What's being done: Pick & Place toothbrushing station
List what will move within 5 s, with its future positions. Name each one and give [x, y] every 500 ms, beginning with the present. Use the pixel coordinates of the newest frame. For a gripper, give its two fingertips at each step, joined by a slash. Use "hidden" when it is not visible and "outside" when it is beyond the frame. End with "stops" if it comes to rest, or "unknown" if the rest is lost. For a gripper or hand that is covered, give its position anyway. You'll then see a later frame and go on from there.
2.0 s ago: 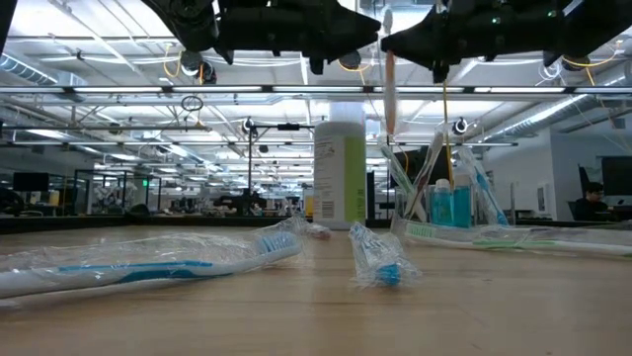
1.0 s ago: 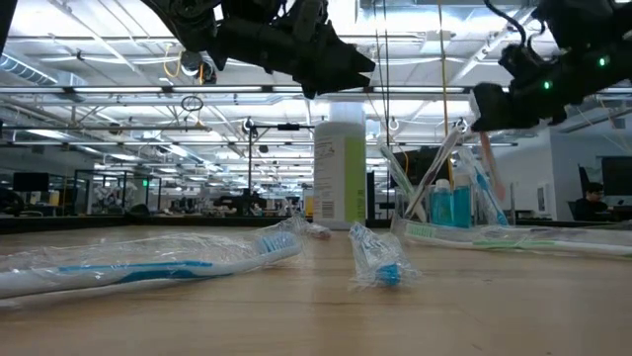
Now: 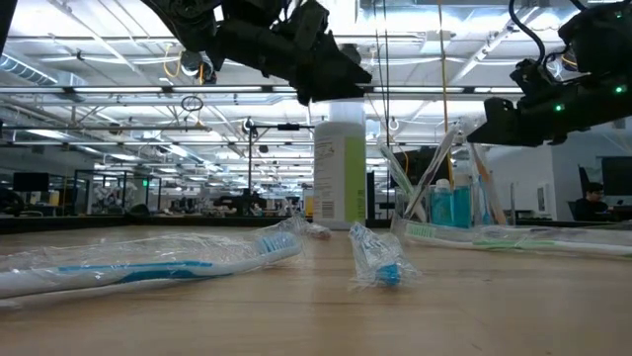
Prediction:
wrapped gray-white toothbrush: [299, 228] [299, 228] [299, 228] [299, 228] [299, 228] [298, 228] [293, 228] [290, 227] [289, 227] stops
robot's left gripper: [364, 93]/[369, 80] [310, 156]/[327, 148] [292, 188]/[313, 181] [290, 219]/[314, 213] [281, 228]/[304, 223] [287, 228]/[309, 224] [285, 222]/[301, 227] [295, 225]/[308, 227] [309, 221]/[312, 221] [317, 216]/[319, 215] [307, 218]/[322, 216]
robot's right gripper: [471, 141]/[483, 142] [440, 91]/[450, 93] [409, 73]/[415, 79] [406, 72]/[411, 78] [406, 72]/[411, 78] [406, 74]/[411, 80] stops

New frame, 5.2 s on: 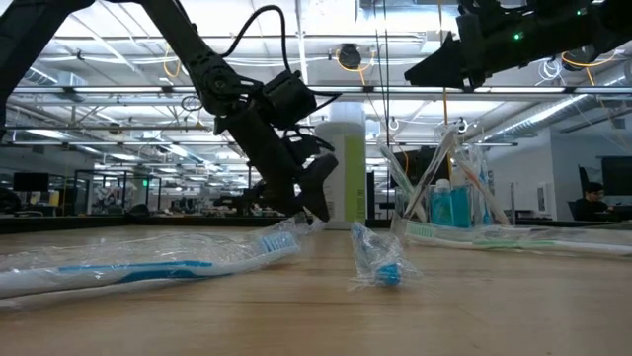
wrapped gray-white toothbrush: [284, 227] [274, 227] [274, 217] [315, 110] [331, 68] [344, 71] [357, 74] [369, 78] [382, 86] [394, 93] [400, 108]
robot's left gripper: [308, 222]/[326, 220] [306, 231]/[315, 231] [315, 216]/[315, 216] [332, 65]/[332, 65] [357, 33]/[357, 33] [373, 33]/[373, 33] [379, 63]/[379, 63] [374, 38]/[374, 38] [376, 49]/[376, 49] [391, 56]/[391, 56] [400, 61]/[400, 61]
robot's right gripper: [407, 77]/[412, 81] [407, 76]/[412, 81] [407, 80]/[412, 84] [409, 88]/[415, 94] [436, 112]/[433, 122] [460, 130]/[456, 142] [438, 121]/[438, 127] [415, 134]/[419, 138] [419, 143]/[427, 142] [417, 116]/[425, 116] [439, 94]/[447, 97]

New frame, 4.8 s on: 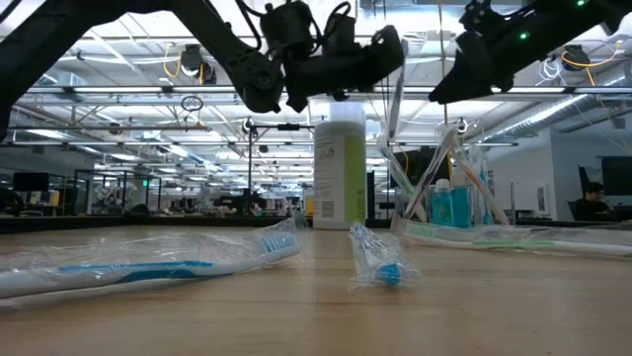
wrapped gray-white toothbrush: [398, 95] [403, 127] [409, 158] [428, 132] [433, 97] [433, 95] [433, 95] [436, 96] [430, 97] [423, 99] [413, 113]
robot's left gripper: [401, 59]/[401, 59] [413, 77]/[413, 77] [415, 116]/[415, 116] [434, 91]/[434, 91] [438, 64]/[438, 64] [436, 58]/[436, 58] [436, 63]/[437, 63] [430, 83]/[438, 78] [414, 104]/[425, 100] [361, 86]/[368, 81] [292, 80]/[300, 75]
robot's right gripper: [431, 98]/[439, 101] [440, 88]/[447, 91] [439, 85]/[446, 88] [441, 93]/[449, 95] [433, 93]/[442, 93] [427, 82]/[433, 85] [428, 95]/[428, 95] [430, 95]/[431, 95] [434, 87]/[435, 87] [434, 89]/[435, 89] [407, 114]/[408, 114]

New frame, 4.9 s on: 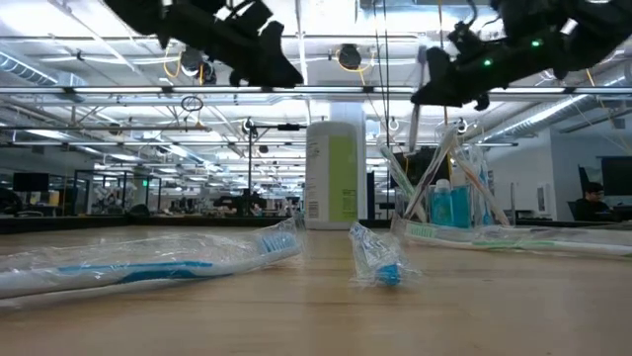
wrapped gray-white toothbrush: [417, 100] [405, 153] [404, 175] [402, 176] stops
robot's left gripper: [297, 83]/[305, 79] [289, 87]/[297, 82] [289, 87]/[297, 83] [289, 87]/[297, 83] [289, 87]/[297, 82] [289, 87]/[297, 82] [288, 90]/[296, 85] [287, 92]/[295, 88] [287, 92]/[295, 88] [289, 90]/[297, 85] [292, 86]/[300, 80]
robot's right gripper: [413, 101]/[414, 102] [402, 146]/[403, 147] [407, 164]/[409, 164] [400, 140]/[410, 142] [381, 99]/[390, 103] [366, 123]/[374, 123] [368, 145]/[376, 143] [384, 96]/[392, 97] [460, 84]/[458, 98] [554, 182]/[560, 180] [559, 238]/[566, 234]

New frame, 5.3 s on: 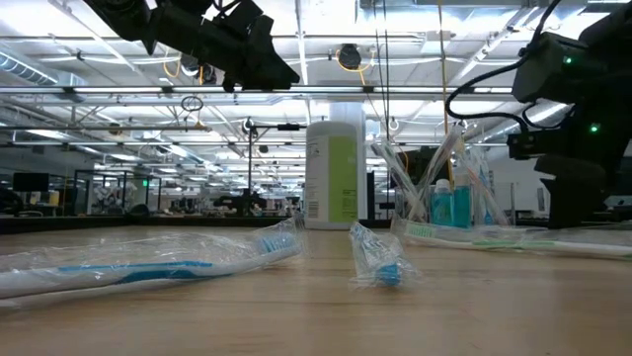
wrapped purple toothbrush: [559, 232] [476, 170] [450, 90] [478, 130] [477, 143] [477, 153] [478, 167] [476, 169] [473, 171] [479, 175] [481, 174]
robot's right gripper: [555, 236]/[557, 235] [470, 170]/[471, 171] [448, 89]/[449, 90] [475, 130]/[477, 130] [477, 147]/[478, 147] [480, 159]/[481, 159] [479, 168]/[480, 169] [472, 169]/[473, 168] [469, 166]/[470, 166] [477, 169]/[481, 169] [463, 144]/[478, 143]

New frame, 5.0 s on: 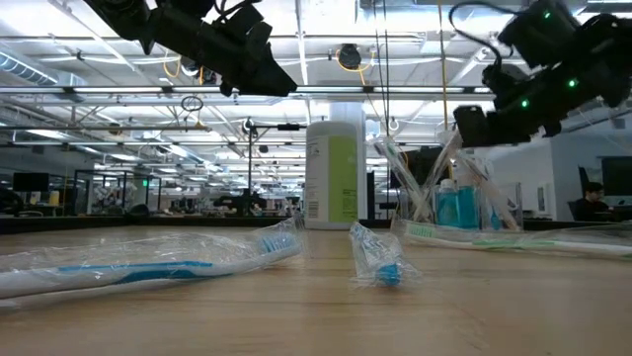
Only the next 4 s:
wrapped purple toothbrush: [481, 174] [481, 174] [481, 174] [482, 173] [483, 171] [484, 167] [485, 161] stops
robot's left gripper: [289, 93]/[297, 88] [290, 90]/[298, 84] [291, 88]/[299, 82] [290, 92]/[297, 88] [289, 93]/[297, 89] [289, 93]/[297, 88] [289, 95]/[296, 90] [291, 97]/[297, 88] [282, 51]/[281, 26]
robot's right gripper: [463, 144]/[478, 143] [441, 104]/[454, 104] [431, 138]/[442, 139] [434, 148]/[443, 149] [439, 139]/[441, 139] [457, 133]/[458, 133] [458, 125]/[462, 125] [441, 89]/[451, 92] [413, 22]/[417, 31]

